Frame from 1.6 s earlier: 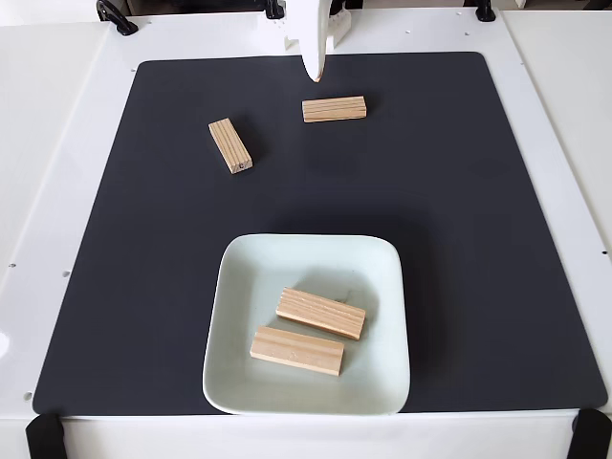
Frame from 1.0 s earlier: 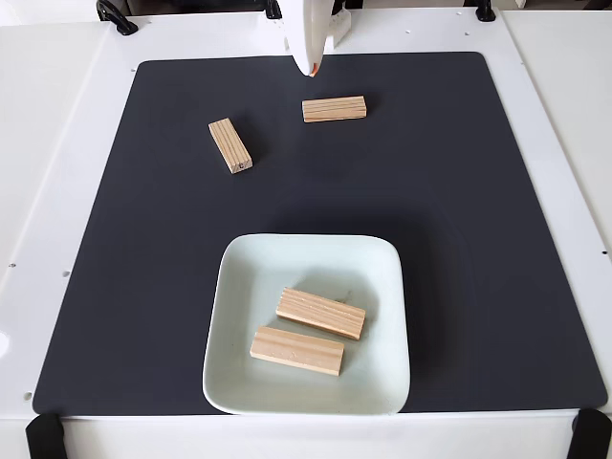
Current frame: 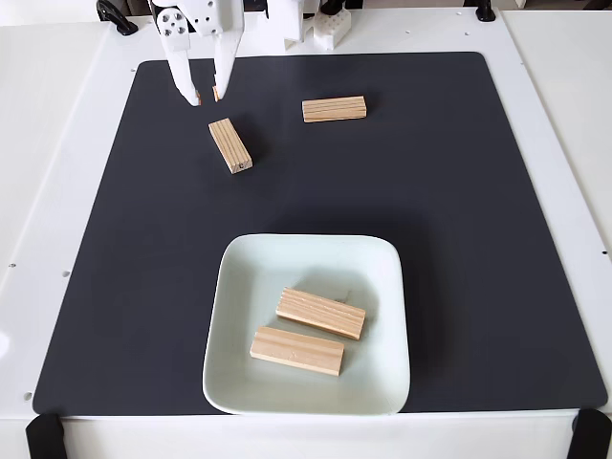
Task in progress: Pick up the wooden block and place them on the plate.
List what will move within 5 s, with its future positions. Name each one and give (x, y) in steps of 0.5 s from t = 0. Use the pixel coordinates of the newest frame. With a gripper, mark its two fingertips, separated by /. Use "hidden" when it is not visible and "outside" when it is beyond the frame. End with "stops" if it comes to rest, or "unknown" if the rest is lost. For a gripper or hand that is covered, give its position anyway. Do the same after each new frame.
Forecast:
wooden block: (230, 145) (230, 145) (230, 145) (230, 145) (230, 145) (238, 140) (250, 82) (241, 85) (237, 170) (294, 302) (305, 328)
gripper: (218, 104)/(201, 107) (246, 119)/(194, 137) (250, 133)/(201, 153) (250, 135)/(201, 156) (248, 143)/(200, 163) (245, 146)/(233, 151) (260, 90)/(249, 92) (239, 55)/(229, 49) (226, 185)/(215, 183) (298, 306)/(292, 310) (308, 339)/(304, 345)

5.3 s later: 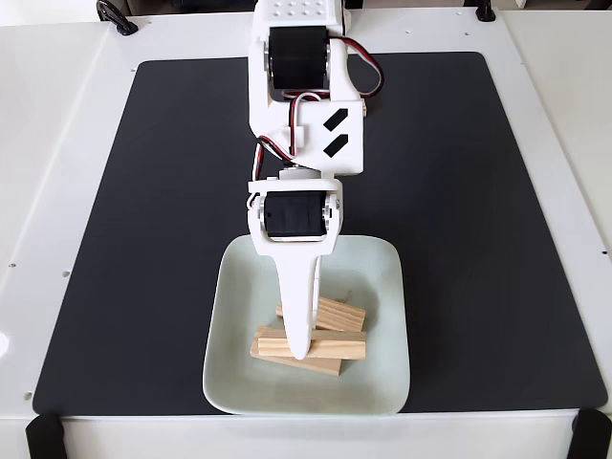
wooden block: (312, 344) (316, 368) stops
gripper: (308, 342)/(304, 348) (308, 342)/(292, 370) (309, 283)/(294, 306) (351, 146)/(351, 147) (347, 56)/(347, 56) (374, 66)/(374, 66) (402, 91)/(402, 91) (398, 84)/(398, 84) (391, 93)/(391, 93) (368, 112)/(368, 113) (352, 108)/(352, 108)

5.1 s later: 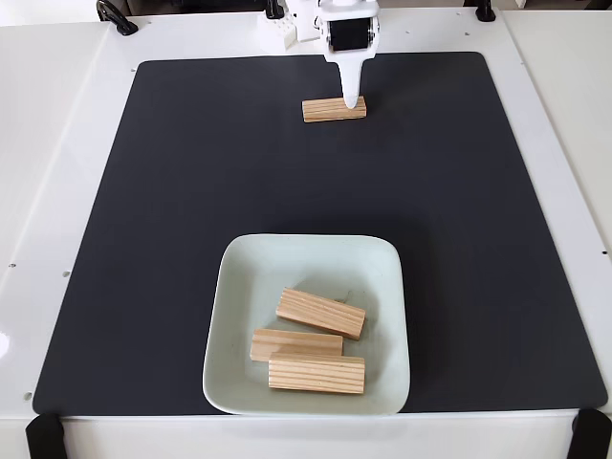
gripper: (351, 112)/(351, 112) (341, 118)/(341, 118) (356, 98)/(356, 98) (336, 77)/(336, 77) (299, 82)/(299, 82) (303, 88)/(303, 88) (315, 90)/(331, 70) (335, 116)/(348, 94) (338, 131)/(348, 108) (334, 129)/(341, 105) (332, 125)/(334, 116)

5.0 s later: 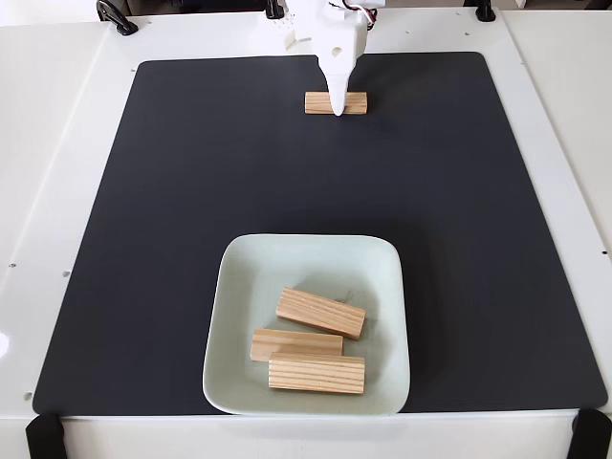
wooden block: (336, 103) (337, 113) (459, 64) (430, 96) (389, 160) (349, 224) (308, 289) (310, 331) stops
gripper: (332, 125)/(334, 116) (335, 127)/(340, 120) (440, 76)/(458, 70) (403, 112)/(414, 106) (277, 256)/(273, 261) (312, 282)/(310, 289) (306, 285)/(302, 292) (304, 272)/(285, 317) (328, 114)/(328, 114) outside (310, 70)/(310, 70)

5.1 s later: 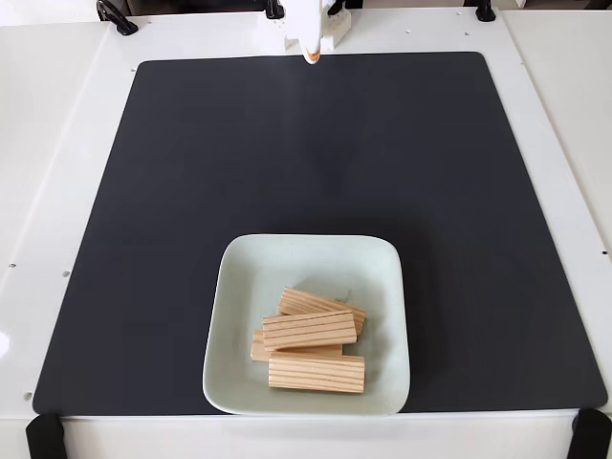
gripper: (311, 76)/(311, 76) (310, 110)/(310, 110) stops

